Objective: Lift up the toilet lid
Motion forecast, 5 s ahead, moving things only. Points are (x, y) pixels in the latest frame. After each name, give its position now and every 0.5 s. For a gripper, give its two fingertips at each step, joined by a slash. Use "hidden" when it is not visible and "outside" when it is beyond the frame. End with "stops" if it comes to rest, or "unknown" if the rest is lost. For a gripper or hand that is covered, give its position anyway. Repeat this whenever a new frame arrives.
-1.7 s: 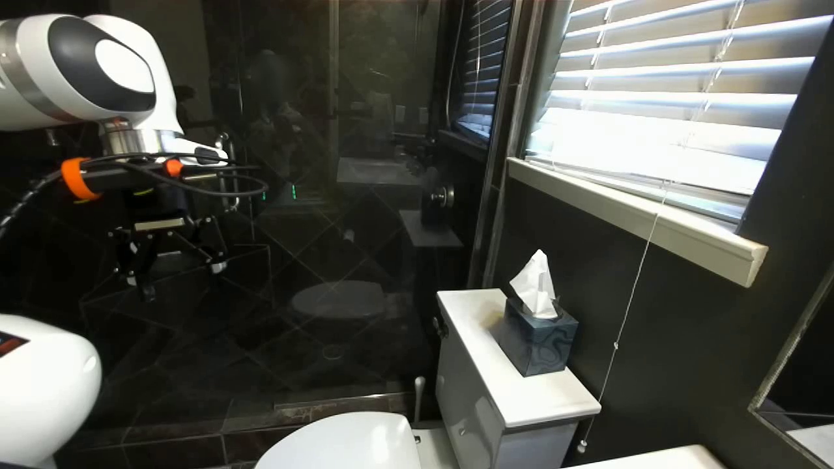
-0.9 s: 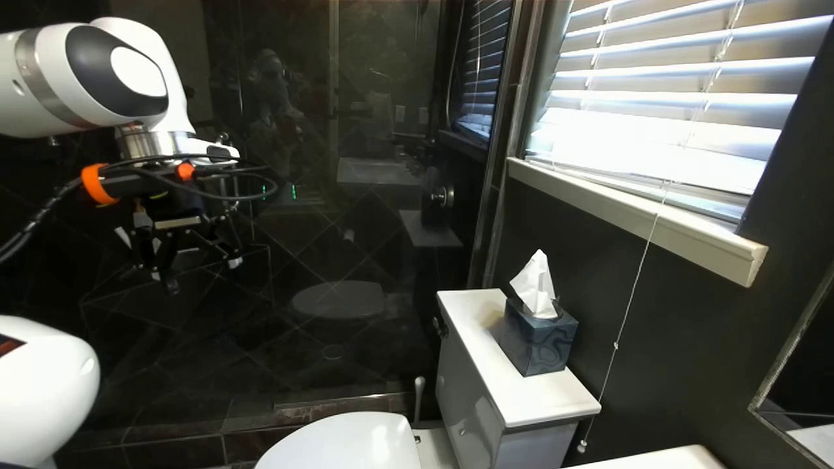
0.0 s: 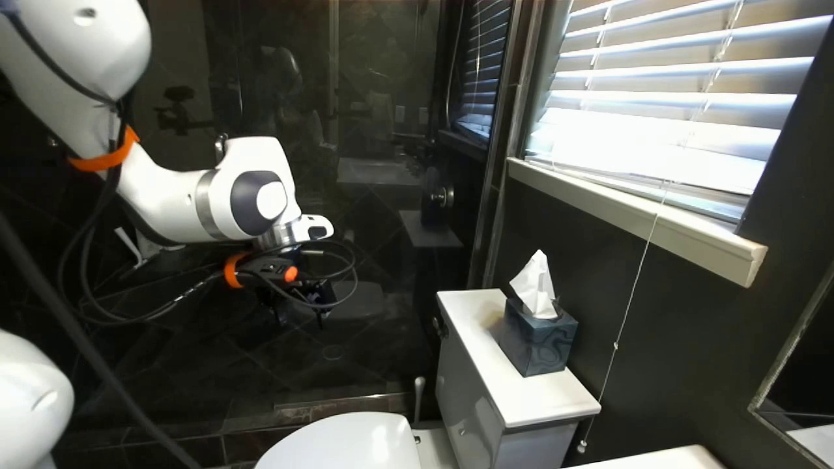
gripper: (327, 323)/(288, 320) (307, 356)/(276, 352) (307, 363)/(279, 360) (312, 364)/(284, 361) (296, 396)/(270, 393) (287, 424)/(264, 421) (284, 439)/(262, 436) (284, 442)/(262, 438) (282, 452)/(260, 450) stops

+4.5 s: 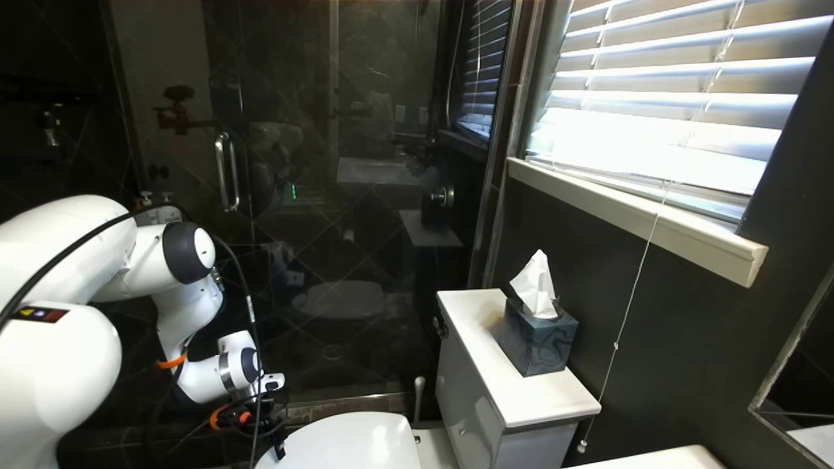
gripper: (284, 455)/(262, 455) (286, 452)/(264, 455) (287, 451)/(264, 455) (284, 456)/(264, 457) (284, 458)/(265, 457) (287, 455)/(268, 454) (287, 454)/(267, 455) (287, 448)/(267, 452) (288, 447)/(267, 452) (287, 446)/(267, 450) (287, 437)/(268, 443)

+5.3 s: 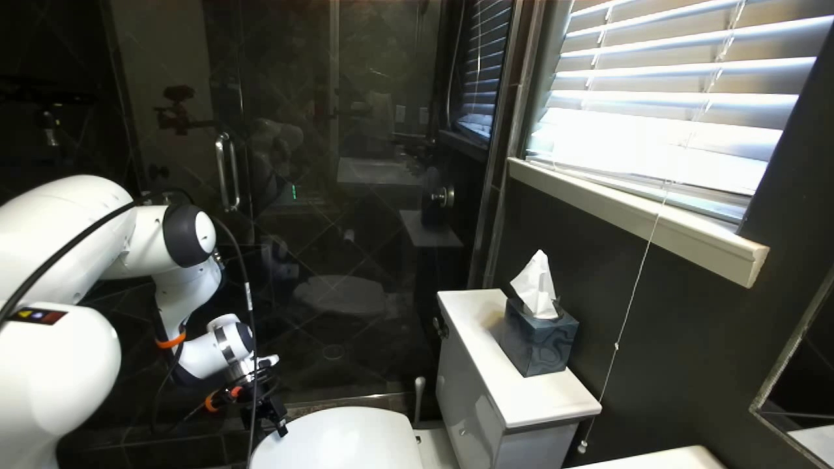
white toilet lid: (339, 451) (339, 449) (339, 450) (339, 451) (339, 450) (341, 447) (345, 442) (349, 436) (350, 435) (356, 430) (368, 424)
gripper: (287, 433)/(268, 439) (286, 432)/(268, 437) (285, 433)/(268, 438) (284, 431)/(267, 440) (283, 427)/(267, 439) (288, 431)/(273, 445) (291, 417)/(280, 438) (304, 399)/(300, 425) (296, 407)/(291, 432) (302, 400)/(305, 419) (312, 384)/(323, 396)

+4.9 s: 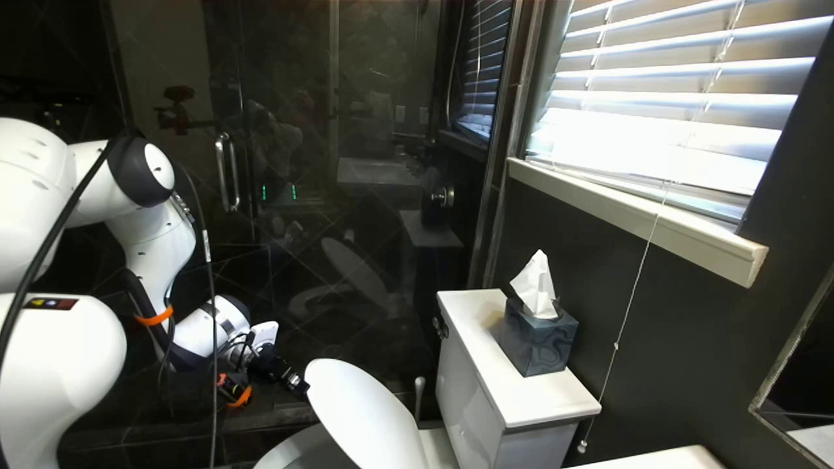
white toilet lid: (366, 425) (377, 419) (384, 416) (389, 414) (394, 412) (400, 410) (422, 405) (442, 403) stops
gripper: (311, 387)/(321, 400) (323, 378)/(338, 385) (338, 383)/(357, 380) (357, 379)/(380, 371) (356, 382)/(380, 373) (366, 380)/(388, 367) (399, 381)/(418, 360) (416, 386)/(436, 363) (403, 366)/(418, 344) (391, 345)/(411, 327) (356, 323)/(384, 303)

